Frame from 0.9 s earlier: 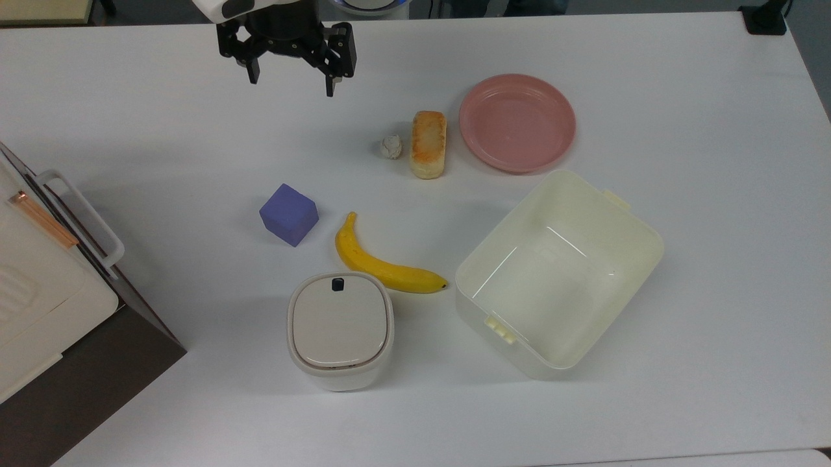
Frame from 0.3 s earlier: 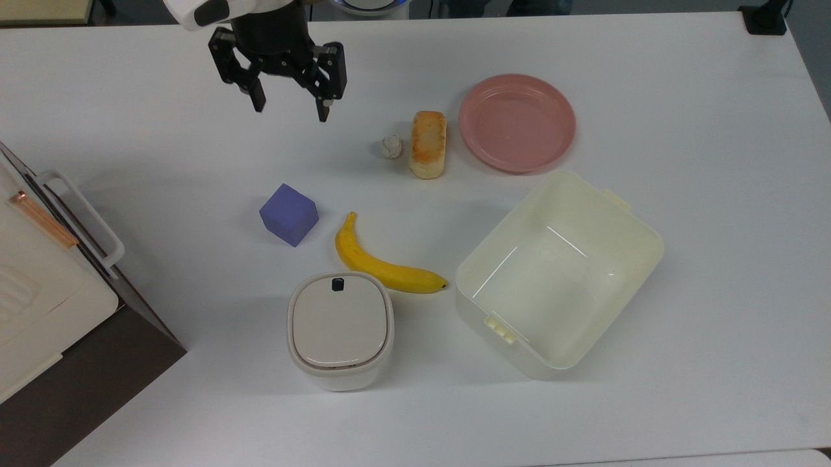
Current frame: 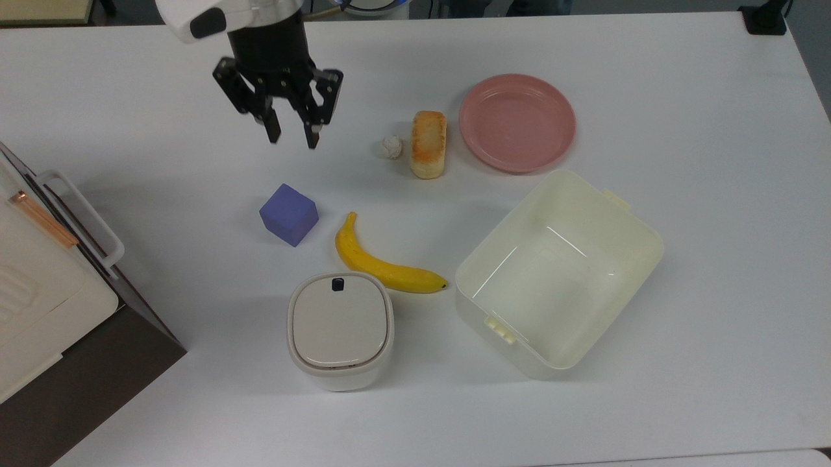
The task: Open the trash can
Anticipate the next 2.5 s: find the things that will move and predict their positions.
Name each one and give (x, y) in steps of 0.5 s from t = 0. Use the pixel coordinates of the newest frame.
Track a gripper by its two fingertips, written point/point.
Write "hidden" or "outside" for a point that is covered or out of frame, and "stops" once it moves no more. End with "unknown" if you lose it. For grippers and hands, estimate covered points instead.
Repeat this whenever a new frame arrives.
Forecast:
gripper: (277, 142)/(313, 146) (289, 220)/(312, 223) (324, 278)/(342, 281) (328, 291)/(342, 293) (329, 293)/(342, 294) (339, 297)/(351, 298)

